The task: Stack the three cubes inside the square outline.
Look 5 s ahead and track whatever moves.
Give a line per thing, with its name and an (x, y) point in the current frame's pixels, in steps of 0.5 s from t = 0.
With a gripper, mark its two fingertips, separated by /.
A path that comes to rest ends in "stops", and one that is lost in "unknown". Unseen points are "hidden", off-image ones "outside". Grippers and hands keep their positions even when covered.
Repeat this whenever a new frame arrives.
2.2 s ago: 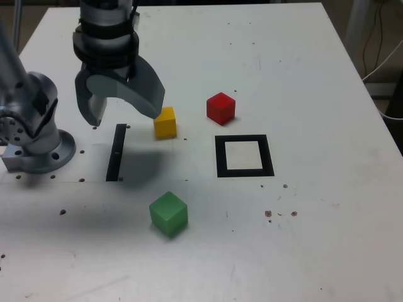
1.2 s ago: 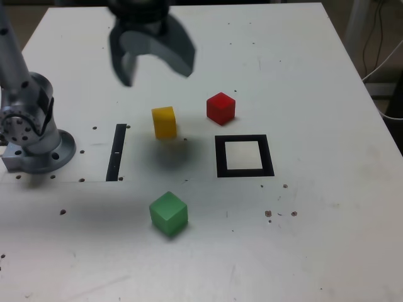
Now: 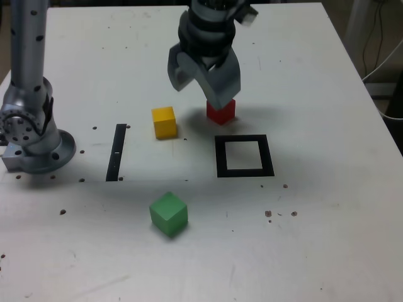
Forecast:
red cube: (221, 108) (221, 108) (221, 108) (221, 108) (217, 108) (213, 95) (216, 102) (220, 115) (227, 125) (233, 136) (238, 142)
gripper: (222, 114)/(189, 87) (234, 124)/(202, 96) (231, 124)/(205, 100) (230, 120)/(209, 102) (226, 120)/(208, 104) (216, 103)/(204, 94) (219, 101)/(206, 94) (219, 118)/(204, 114) (231, 125)/(217, 121) (236, 145)/(222, 141) (239, 142)/(225, 139)

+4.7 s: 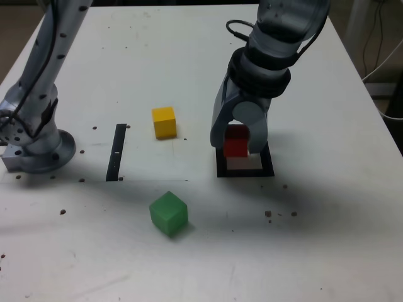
red cube: (236, 140) (239, 144) (242, 147) stops
yellow cube: (164, 123) (164, 123) (164, 123) (164, 123) (164, 123) (164, 123) (164, 123) (166, 123) (168, 122) (176, 119) (192, 113)
gripper: (238, 145)/(224, 141) (240, 144)/(226, 140) (263, 155)/(228, 146) (277, 155)/(226, 143) (277, 123)/(222, 112) (225, 94)/(172, 93) (197, 112)/(148, 109) (193, 131)/(149, 125) (177, 128)/(157, 126) (162, 123)/(157, 122) (166, 112)/(166, 112)

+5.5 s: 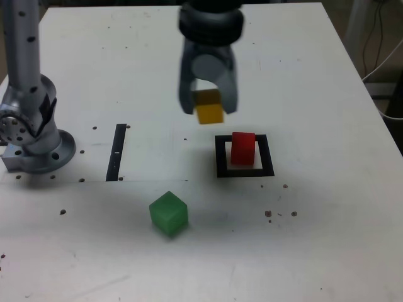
yellow cube: (208, 106) (231, 122) (237, 130) (243, 133) stops
gripper: (202, 107)/(202, 107) (222, 120)/(222, 120) (227, 128)/(227, 128) (237, 131)/(235, 131) (242, 133)/(232, 132) (270, 138)/(227, 130) (282, 138)/(227, 128) (257, 125)/(200, 117) (180, 127)/(123, 127) (181, 180)/(113, 180) (192, 221)/(129, 222)

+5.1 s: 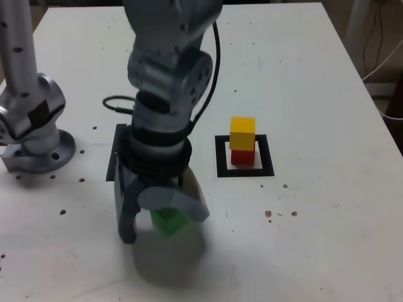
green cube: (169, 214) (170, 215) (170, 216) (171, 216) (156, 216) (142, 215) (142, 215) (142, 215) (142, 215) (147, 216) (154, 215)
gripper: (195, 226)/(132, 228) (197, 216)/(142, 220) (184, 218)/(148, 221) (174, 222)/(155, 223) (153, 205)/(135, 204) (147, 140)/(129, 139) (166, 147)/(101, 142) (162, 201)/(93, 198) (181, 214)/(116, 214) (185, 221)/(126, 221) (177, 218)/(139, 220)

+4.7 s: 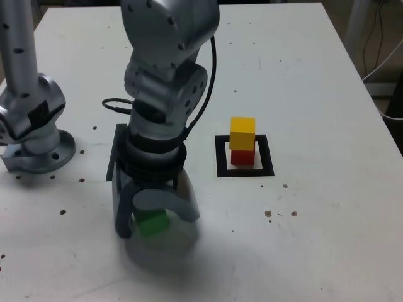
green cube: (150, 216) (156, 214) (152, 215) (156, 219) (169, 191) (184, 142) (199, 93) (227, 94) (241, 104) (242, 108) (242, 113)
gripper: (180, 224)/(131, 224) (171, 217)/(141, 218) (146, 208)/(136, 208) (189, 221)/(148, 220) (154, 221)/(141, 220) (170, 168)/(159, 168) (199, 97)/(190, 96) (234, 105)/(225, 104) (237, 108)/(230, 106) (238, 113)/(230, 111) (250, 122)/(230, 117)

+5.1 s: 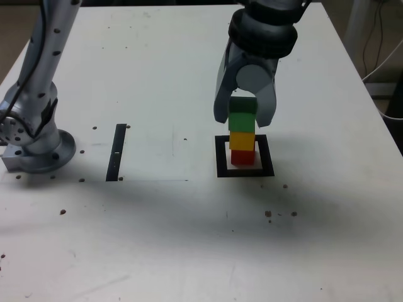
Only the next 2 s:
gripper: (263, 125)/(229, 117) (281, 128)/(224, 114) (269, 128)/(214, 112) (234, 91)/(170, 78) (156, 127)/(101, 104)

